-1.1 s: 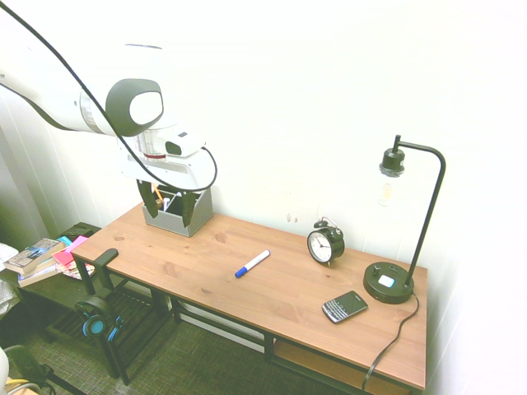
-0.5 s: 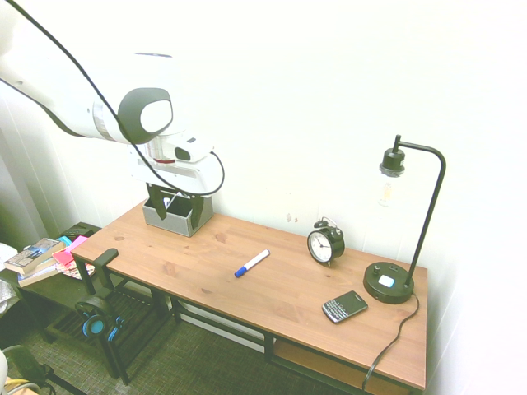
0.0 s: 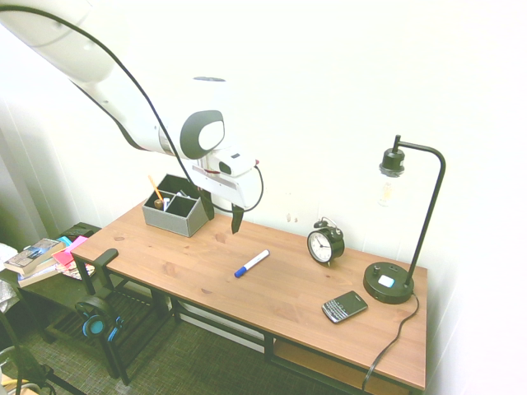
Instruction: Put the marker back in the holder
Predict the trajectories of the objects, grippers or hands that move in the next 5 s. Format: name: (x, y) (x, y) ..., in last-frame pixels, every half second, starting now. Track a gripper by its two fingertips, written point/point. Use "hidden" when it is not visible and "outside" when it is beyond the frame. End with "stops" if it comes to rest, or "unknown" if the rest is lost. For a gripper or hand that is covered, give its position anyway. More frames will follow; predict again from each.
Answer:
white marker with blue cap: (252, 263) (252, 263) (252, 263) (252, 263) (252, 263) (252, 264) (227, 245) (190, 216) (158, 193) (167, 200) (175, 206)
gripper: (234, 228)/(212, 216) (252, 252)/(235, 236) (254, 265)/(236, 249) (255, 271)/(236, 255) (251, 273)/(239, 263) (249, 272)/(241, 265) (239, 259)/(237, 257) (179, 207)/(177, 205) (151, 192)/(150, 190) (164, 199)/(163, 197) (172, 204)/(171, 201)

